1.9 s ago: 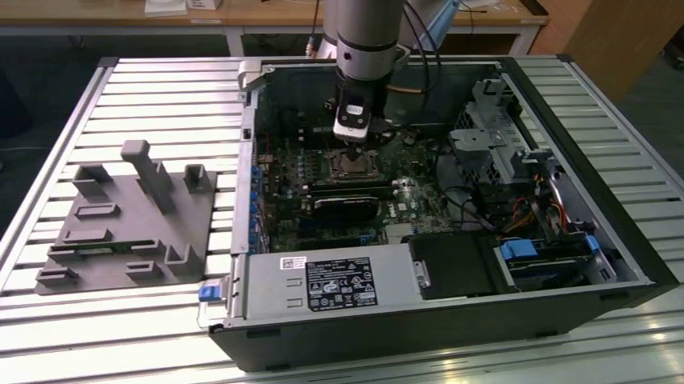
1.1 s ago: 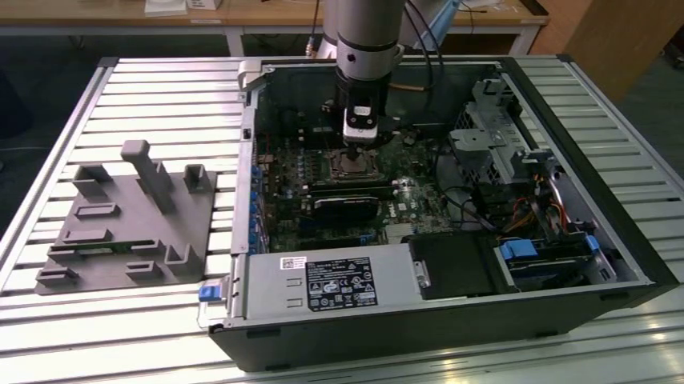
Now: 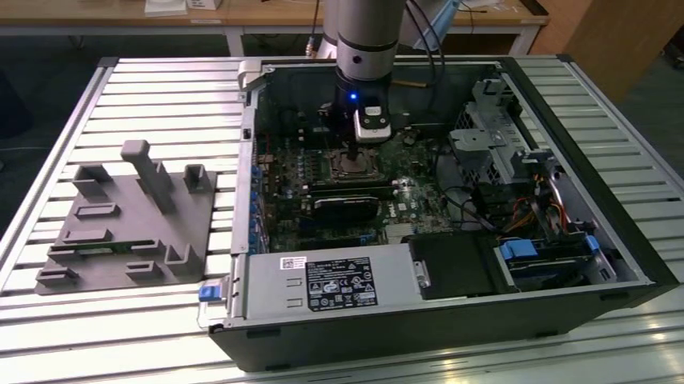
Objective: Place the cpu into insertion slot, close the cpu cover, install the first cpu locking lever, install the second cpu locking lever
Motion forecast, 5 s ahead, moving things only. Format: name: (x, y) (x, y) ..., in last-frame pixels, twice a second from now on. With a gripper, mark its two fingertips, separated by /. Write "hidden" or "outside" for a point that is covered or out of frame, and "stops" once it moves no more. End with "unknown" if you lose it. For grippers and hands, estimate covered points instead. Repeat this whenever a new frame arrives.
gripper: (354, 163)/(354, 163) (354, 163)/(354, 163) (354, 163)/(353, 163) (353, 163)/(353, 163) (354, 163)/(354, 163) (356, 163)/(356, 163) (356, 164)/(356, 164) (352, 165)/(352, 165) (346, 167)/(345, 167) (340, 168)/(339, 168) (336, 169)/(336, 169)

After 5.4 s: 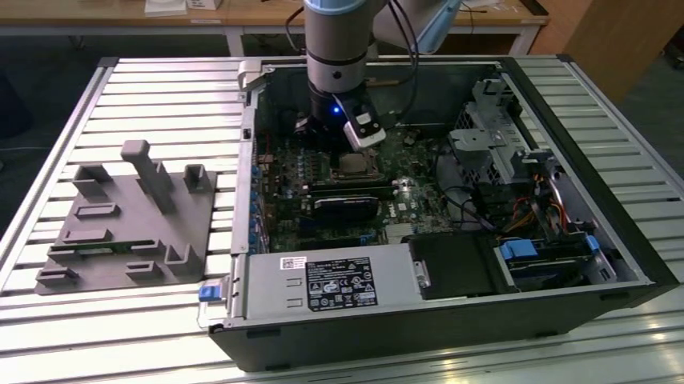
gripper: (336, 170)/(336, 170) (336, 170)/(336, 170) (336, 170)/(336, 170) (336, 168)/(336, 168) (336, 165)/(336, 165) (341, 165)/(340, 165) (350, 165)/(349, 165) (355, 164)/(354, 164) (355, 161)/(355, 161) stops

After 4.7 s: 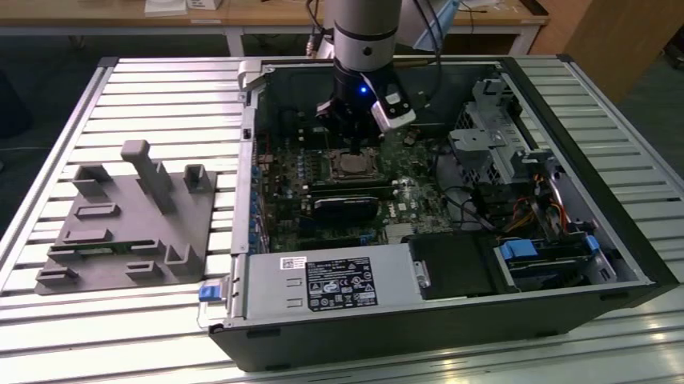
gripper: (356, 157)/(355, 157) (356, 157)/(355, 157) (356, 157)/(355, 157) (356, 155)/(356, 155) (356, 152)/(356, 152) (356, 152)/(356, 152) (356, 152)/(356, 152) (351, 152)/(351, 152) (345, 153)/(345, 153) (338, 153)/(338, 153) (330, 154)/(330, 154)

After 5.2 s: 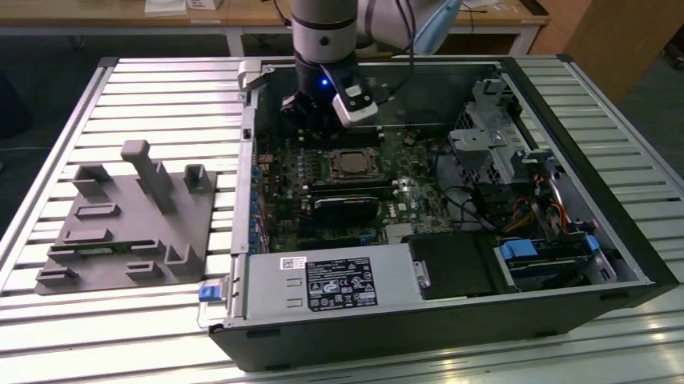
second metal cpu locking lever: (325, 135) (325, 135) (325, 135) (325, 135) (325, 135) (325, 135) (326, 135) (326, 134) (334, 137) (341, 139) (347, 141)
gripper: (328, 154)/(327, 154) (323, 154)/(323, 154) (322, 152)/(321, 152) (320, 149)/(320, 149) (318, 147)/(317, 147) (315, 143)/(315, 143) (314, 137)/(314, 137) (314, 136)/(314, 136) (320, 136)/(319, 136) (330, 135)/(330, 135) (341, 135)/(341, 135)

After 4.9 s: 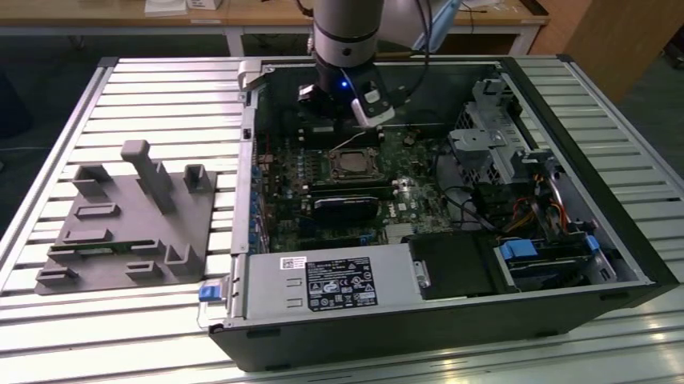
gripper: (339, 135)/(339, 135) (345, 135)/(345, 135) (346, 137)/(346, 137) (349, 138)/(348, 138) (352, 139)/(351, 139) (353, 141)/(352, 141) stops

